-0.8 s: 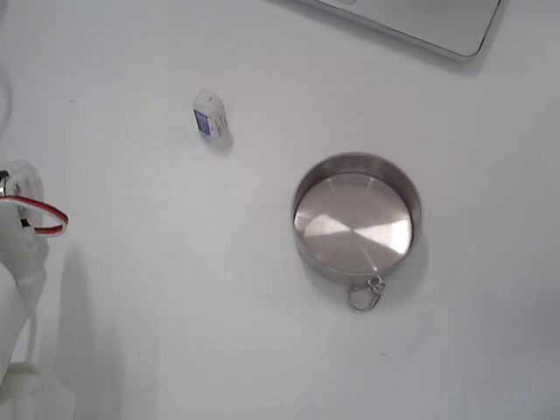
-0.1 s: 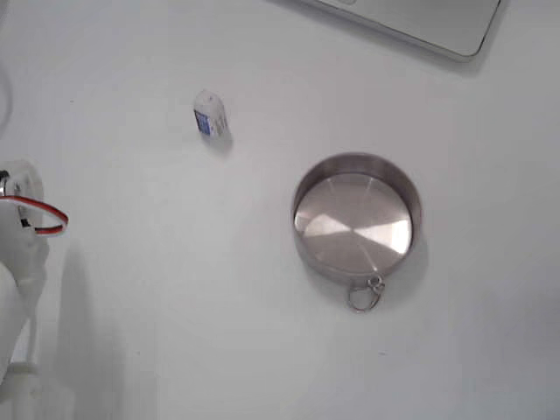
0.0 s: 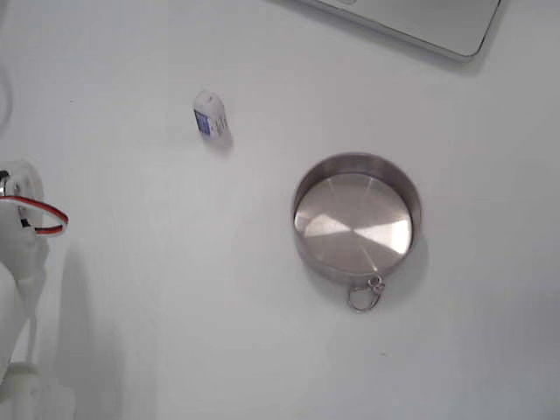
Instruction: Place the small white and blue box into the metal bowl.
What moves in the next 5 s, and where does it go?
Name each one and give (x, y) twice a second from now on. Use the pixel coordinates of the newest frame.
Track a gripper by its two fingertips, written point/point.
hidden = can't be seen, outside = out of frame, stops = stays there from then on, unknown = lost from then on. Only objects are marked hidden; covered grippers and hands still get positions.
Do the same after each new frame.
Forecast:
white robot gripper: outside outside outside outside outside outside (170, 80)/(178, 83) (177, 114)/(211, 121) (180, 129)/(234, 139) (181, 109)/(242, 120) (190, 101)/(251, 111)

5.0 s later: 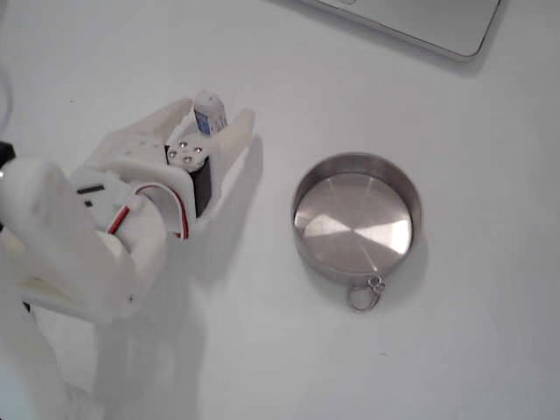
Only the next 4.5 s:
small white and blue box: (210, 115) (208, 113) (223, 119) (264, 137) (319, 173) (351, 213) (351, 222) stops
white robot gripper: (190, 101)/(251, 111) (204, 91)/(237, 97) (228, 91)/(247, 97) (274, 106)/(291, 117) (337, 139)/(355, 156) (357, 162)/(381, 180) (201, 85)/(214, 91) (39, 23)/(48, 27) outside outside

